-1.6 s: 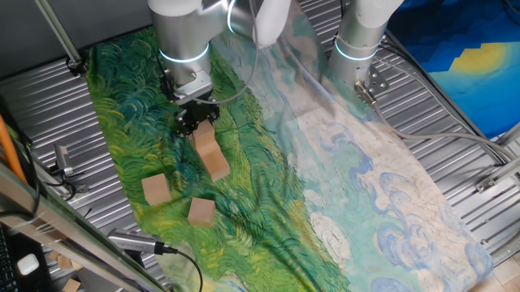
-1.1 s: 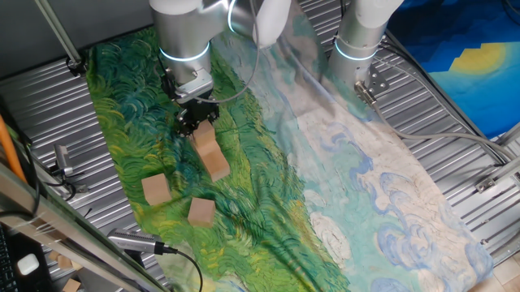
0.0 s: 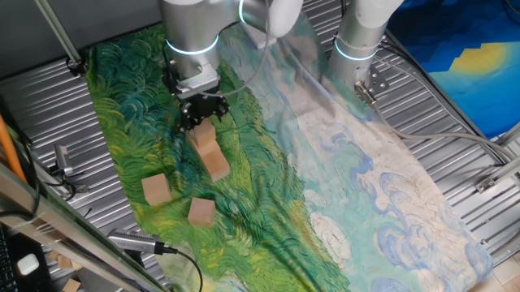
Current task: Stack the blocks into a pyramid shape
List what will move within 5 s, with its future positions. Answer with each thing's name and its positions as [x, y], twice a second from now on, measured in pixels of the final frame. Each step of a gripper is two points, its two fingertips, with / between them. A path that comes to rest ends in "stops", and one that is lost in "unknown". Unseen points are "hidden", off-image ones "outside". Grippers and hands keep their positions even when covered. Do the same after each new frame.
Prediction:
gripper: [220, 122]/[194, 133] [228, 137]/[199, 145] [234, 164]/[203, 166] [226, 184]/[196, 184] [227, 182]/[197, 183] [228, 181]/[198, 182] [227, 181]/[197, 182] [230, 182]/[194, 181] [230, 189]/[192, 183] [218, 211]/[180, 205] [216, 211]/[178, 205]

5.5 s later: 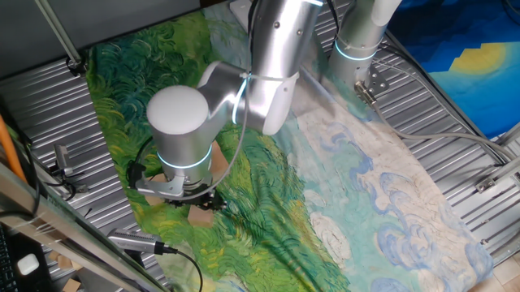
wooden cube block: [201, 212] [201, 212] [203, 212] [204, 212] [205, 205] [208, 192] [210, 179] [211, 170] [212, 160] [212, 151] [212, 148]
gripper: [215, 210]/[178, 205] [219, 210]/[182, 205] [222, 213]/[188, 206] [217, 213]/[193, 208] [216, 212]/[196, 208] [218, 203]/[197, 200] [221, 176]/[200, 177] [226, 155]/[206, 159] [221, 150]/[202, 157] [218, 145]/[200, 154] [218, 143]/[200, 152]

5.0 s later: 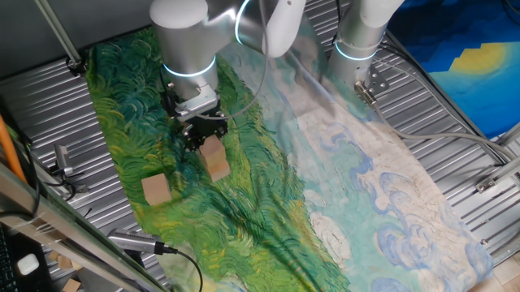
gripper: [218, 143]/[200, 152] [218, 142]/[200, 150] [221, 141]/[203, 150] [220, 142]/[202, 150] [219, 140]/[202, 148] [219, 141]/[201, 148] [219, 141]/[201, 148] [219, 141]/[201, 148] [219, 141]/[201, 148] [222, 139]/[198, 148] [232, 137]/[196, 147]

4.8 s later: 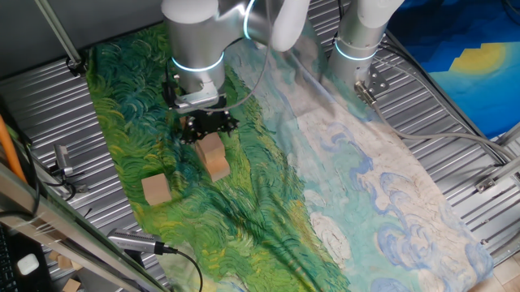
gripper: [229, 137]/[198, 146] [224, 155]/[188, 163] [214, 182]/[188, 188] [198, 193]/[176, 198] [191, 193]/[169, 199] [191, 192]/[169, 198] [192, 194]/[169, 196] [191, 194]/[168, 196] [181, 187]/[154, 192] [170, 180]/[141, 186] [170, 180]/[141, 187]

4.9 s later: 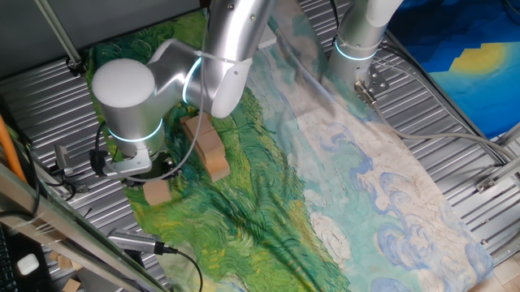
wooden cube block: [156, 190] [156, 190] [156, 190] [156, 190] [154, 191] [151, 187] [158, 170] [167, 155] [180, 143] [193, 131] [201, 126]
gripper: [170, 180]/[141, 187] [168, 182]/[140, 189] [168, 184]/[139, 191] [169, 185]/[140, 191] [165, 187]/[143, 190] [162, 182]/[140, 186] [166, 163]/[143, 167] [180, 138]/[158, 145] [194, 127]/[172, 136] [205, 121]/[183, 129] [211, 118]/[190, 125]

